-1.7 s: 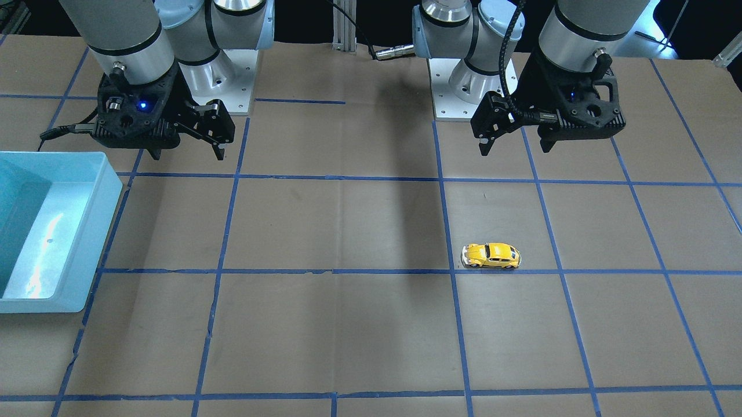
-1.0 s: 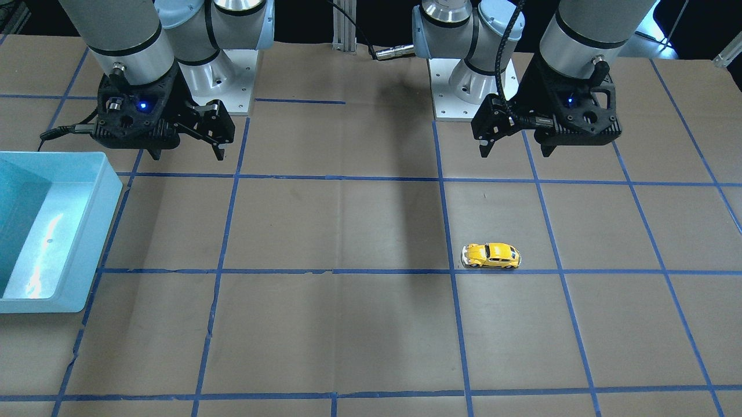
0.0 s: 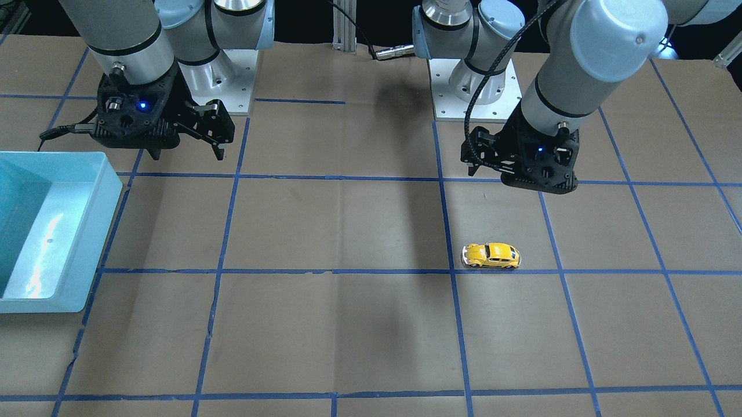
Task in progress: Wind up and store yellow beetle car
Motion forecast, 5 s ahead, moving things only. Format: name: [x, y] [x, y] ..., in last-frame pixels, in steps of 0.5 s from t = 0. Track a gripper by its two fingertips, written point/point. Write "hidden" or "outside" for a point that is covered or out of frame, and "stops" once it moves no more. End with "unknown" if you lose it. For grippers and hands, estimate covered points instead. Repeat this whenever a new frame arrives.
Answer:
yellow beetle toy car: [490, 256] [490, 256] [490, 256] [490, 256] [490, 256] [490, 256] [490, 256] [490, 256] [490, 256] [492, 257] [474, 256]
robot's left gripper: [524, 180]/[473, 172] [514, 207]/[469, 187] [507, 223]/[472, 194] [500, 247]/[477, 210] [500, 264]/[488, 225] [511, 264]/[502, 227] [509, 265]/[500, 228] [505, 269]/[496, 234] [499, 269]/[492, 237] [497, 263]/[493, 247] [473, 261]/[470, 244]

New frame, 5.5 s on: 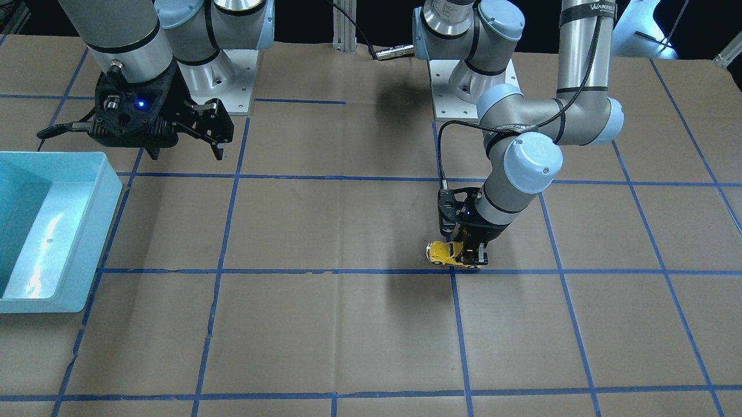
yellow beetle toy car: [454, 254] [460, 255] [465, 256] [470, 256] [475, 256] [478, 256] [481, 256] [490, 256] [498, 256] stops
robot's left gripper: [459, 259]/[457, 243] [466, 261]/[463, 245] [468, 262]/[465, 245] [471, 262]/[467, 245] [479, 262]/[476, 245] [482, 261]/[478, 245] [485, 261]/[482, 245] [491, 261]/[487, 245] [503, 261]/[499, 245] [509, 260]/[505, 244] [509, 259]/[505, 243]

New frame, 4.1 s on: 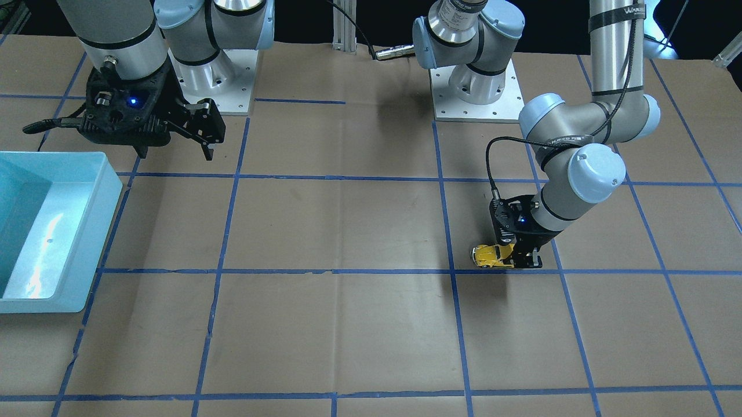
yellow beetle toy car: [500, 256] [501, 255] [503, 254] [506, 253] [510, 253] [515, 253] [520, 253] [526, 253] [531, 252] [536, 251] [540, 250]
robot's left gripper: [505, 261]/[501, 245] [509, 260]/[505, 244] [509, 259]/[505, 243] [511, 258]/[506, 242] [519, 258]/[514, 242] [521, 258]/[516, 242] [523, 258]/[518, 242] [532, 259]/[527, 243] [533, 259]/[529, 243] [536, 256]/[532, 240] [546, 255]/[541, 239]

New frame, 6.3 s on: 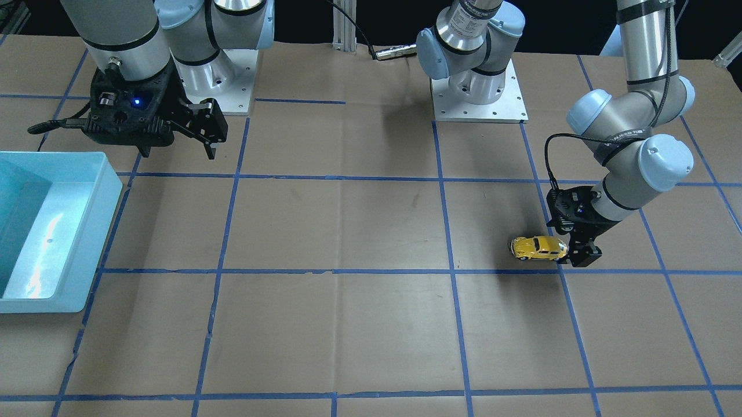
yellow beetle toy car: [539, 248] [477, 246] [414, 245] [350, 243] [265, 242] [183, 241] [168, 241] [153, 241] [140, 241] stops
robot's left gripper: [559, 260]/[549, 229] [562, 262]/[551, 226] [564, 259]/[550, 222] [544, 244]/[524, 206] [531, 210]/[498, 171] [526, 157]/[476, 132] [548, 133]/[492, 124] [544, 128]/[490, 122] [544, 125]/[489, 121] stops
robot's right gripper: [212, 156]/[154, 154] [212, 156]/[154, 154] [215, 160]/[157, 158] [215, 157]/[157, 156] [217, 159]/[158, 163] [212, 156]/[159, 177] [209, 153]/[171, 186] [179, 166]/[152, 204] [152, 196]/[133, 234] [145, 220]/[131, 257] [145, 224]/[136, 261]

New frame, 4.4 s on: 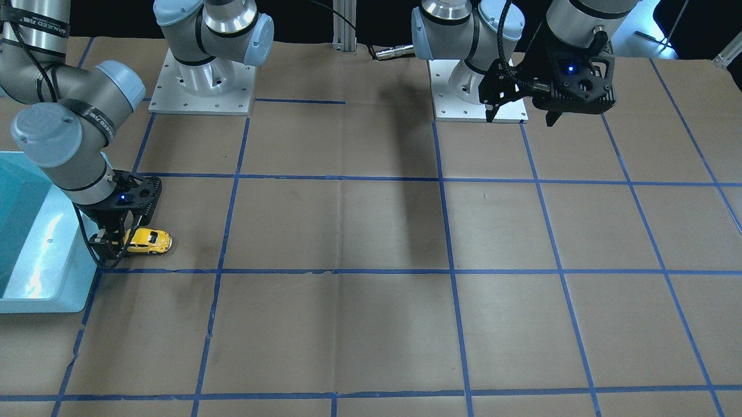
yellow beetle toy car: [140, 241] [141, 243] [142, 246] [138, 246] [82, 230] [25, 214] [24, 211] [35, 211] [43, 210] [48, 212] [53, 213]
robot's right gripper: [144, 216]/[130, 253] [146, 223]/[136, 261] [143, 230]/[138, 256] [143, 240]/[137, 259] [71, 228]/[63, 252] [11, 199]/[1, 222] [29, 200]/[9, 217] [52, 205]/[30, 210] [57, 209]/[36, 208] [58, 207]/[25, 204] [29, 171]/outside

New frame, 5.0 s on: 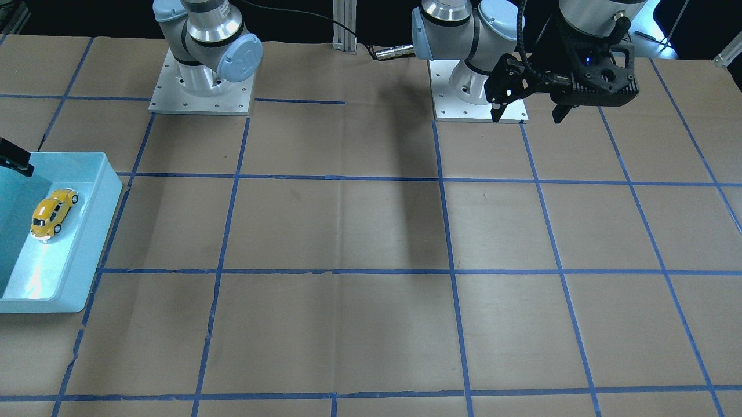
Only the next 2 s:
robot's right gripper: [33, 176]/outside outside [119, 142]/[54, 148] [181, 160]/[119, 164] [210, 160]/[148, 162]

